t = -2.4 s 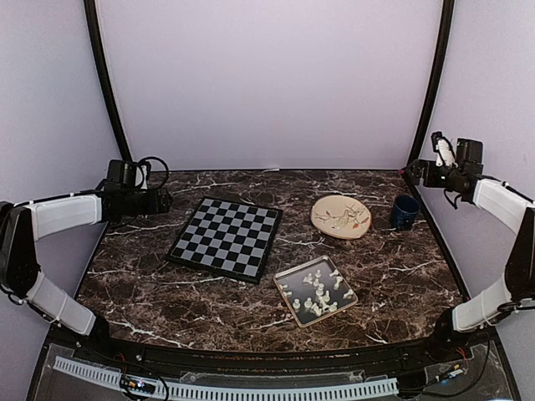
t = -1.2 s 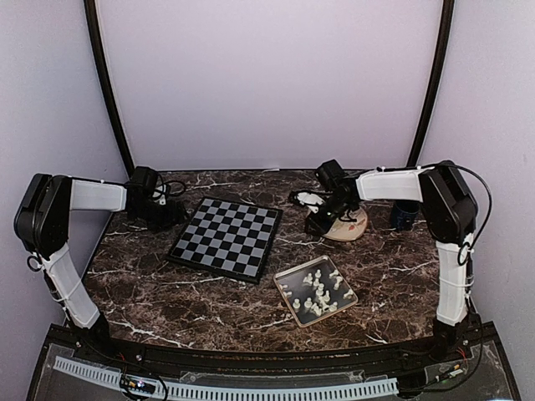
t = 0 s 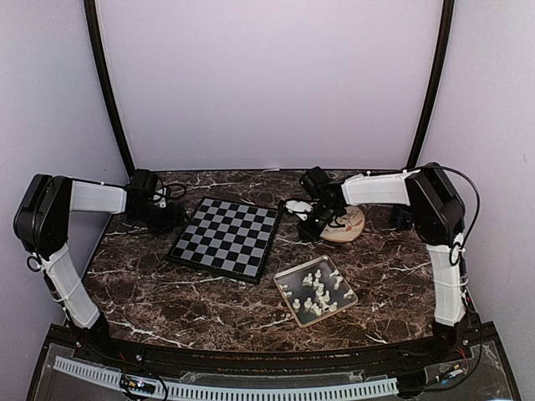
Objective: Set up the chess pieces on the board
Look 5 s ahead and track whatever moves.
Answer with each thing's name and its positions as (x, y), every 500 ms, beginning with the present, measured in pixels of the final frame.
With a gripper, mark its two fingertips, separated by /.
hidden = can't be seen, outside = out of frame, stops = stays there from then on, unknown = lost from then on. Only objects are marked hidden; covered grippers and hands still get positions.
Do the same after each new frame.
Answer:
black and grey chessboard: (227, 237) (227, 237) (227, 237) (227, 237) (226, 242) (222, 255) (219, 269) stops
beige patterned plate: (335, 221) (345, 211) stops
robot's left gripper: (173, 230)/(191, 223) (173, 231)/(192, 223) (166, 237)/(186, 229) (172, 246)/(191, 236) (173, 251)/(192, 242) (165, 277)/(183, 267) (163, 291)/(181, 279) (153, 256)/(175, 246) (182, 210)/(196, 209) (192, 209)/(203, 212) (190, 207)/(202, 210)
robot's right gripper: (303, 235)/(303, 235) (316, 222)/(317, 221) (281, 215)/(292, 209) (270, 217)/(284, 210) (268, 219)/(280, 212) (260, 233)/(270, 224) (259, 242)/(268, 232) (270, 233)/(282, 222) (309, 231)/(316, 218) (301, 287)/(299, 275) (305, 301)/(302, 289)

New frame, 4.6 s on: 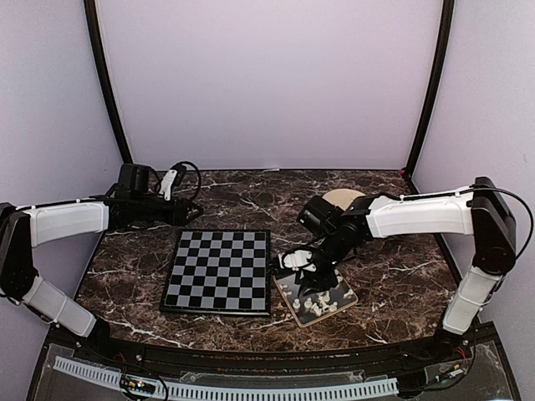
tall white chess piece: (308, 303) (308, 303) (308, 302) (287, 288) (252, 283) (235, 292) (231, 298) (232, 302) stops
robot's right gripper: (301, 296)/(298, 284) (309, 305)/(306, 295) (311, 303)/(310, 300) (293, 281)/(292, 279) (244, 283)/(244, 281) (234, 293)/(234, 291) (232, 298)/(231, 296) (232, 305)/(231, 299) (243, 306)/(240, 293) (300, 257)/(302, 248) (318, 271)/(320, 262)

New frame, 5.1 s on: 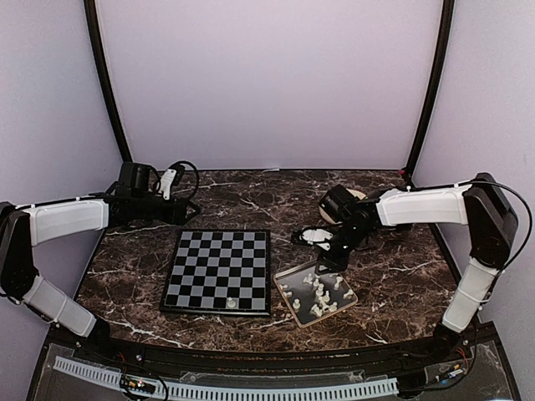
white chess pawn: (318, 274) (307, 267) (292, 257) (267, 273) (259, 291) stops
white chess pawn: (310, 277) (310, 277) (310, 277) (310, 277) (310, 277) (310, 277) (310, 277) (310, 277) (310, 276) (308, 273) (282, 270)
robot's right gripper: (317, 273)/(319, 264) (316, 273)/(317, 269) (306, 254)/(306, 253) (260, 282)/(260, 280) (256, 292)/(256, 290) (257, 294)/(257, 285) (292, 271)/(293, 264) (312, 279)/(313, 274) (310, 278)/(310, 273) (309, 275)/(309, 273) (292, 251)/(292, 250)

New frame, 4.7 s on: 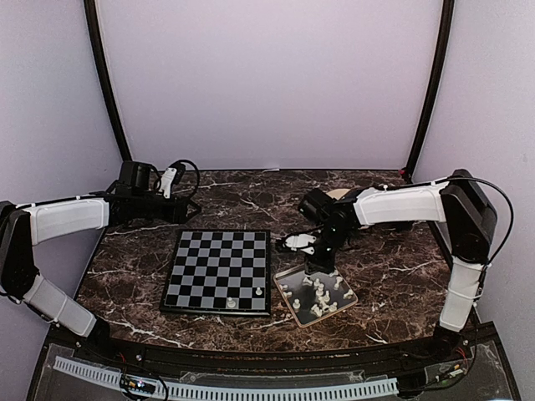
white chess pawn: (308, 272) (269, 269) (249, 279) (245, 288) stops
robot's right gripper: (308, 272)/(308, 270) (274, 251)/(274, 250) (246, 286)/(246, 284) (245, 289)/(245, 288) (244, 291)/(244, 289) (243, 295)/(243, 289) (263, 285)/(262, 275) (323, 268)/(325, 262) (331, 274)/(332, 267) (313, 275)/(314, 268) (315, 282)/(316, 274)

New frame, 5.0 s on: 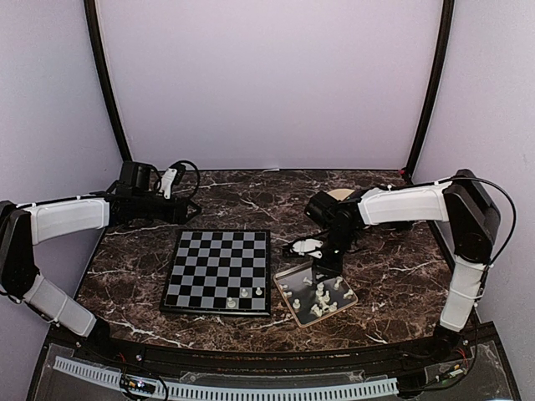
white chess pawn: (317, 282) (319, 282) (320, 282) (319, 281) (297, 269) (269, 269) (254, 273) (254, 273) (254, 273) (253, 273) (242, 274)
robot's left gripper: (187, 207)/(200, 210) (187, 207)/(201, 210) (187, 207)/(201, 210) (187, 207)/(201, 210) (187, 207)/(201, 210) (187, 207)/(201, 210) (187, 206)/(201, 210) (235, 249)/(243, 257) (246, 273)/(255, 283) (252, 269)/(257, 274) (244, 269)/(246, 271)
robot's right gripper: (315, 282)/(316, 274) (317, 283)/(318, 275) (321, 283)/(321, 279) (321, 282)/(321, 280) (301, 266)/(302, 264) (261, 272)/(261, 270) (258, 276)/(258, 267) (325, 242)/(328, 234) (340, 245)/(344, 237) stops

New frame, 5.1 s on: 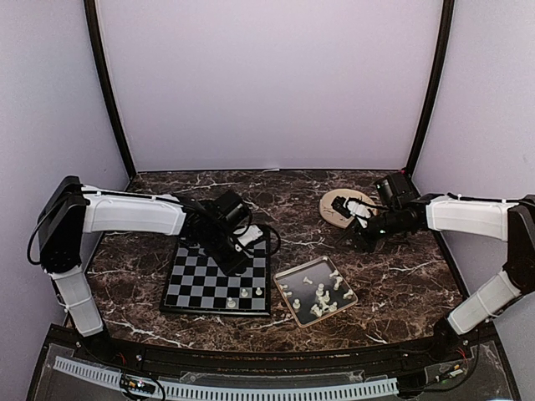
white chess pawn: (237, 274) (231, 284) (231, 288) stops
robot's left gripper: (241, 269)/(243, 271) (227, 284)/(229, 286) (234, 284)/(236, 286) (236, 285)/(238, 288) (233, 285)/(238, 291) (232, 243)/(241, 253) (223, 217)/(233, 224) (227, 218)/(237, 225) stops
robot's right gripper: (338, 244)/(341, 237) (337, 246)/(341, 239) (337, 246)/(341, 239) (337, 247)/(340, 239) (337, 248)/(340, 241) (319, 244)/(322, 235) (306, 272)/(307, 263) (329, 275)/(330, 266) (331, 288)/(331, 277) (328, 298)/(327, 288) (328, 297)/(327, 291)

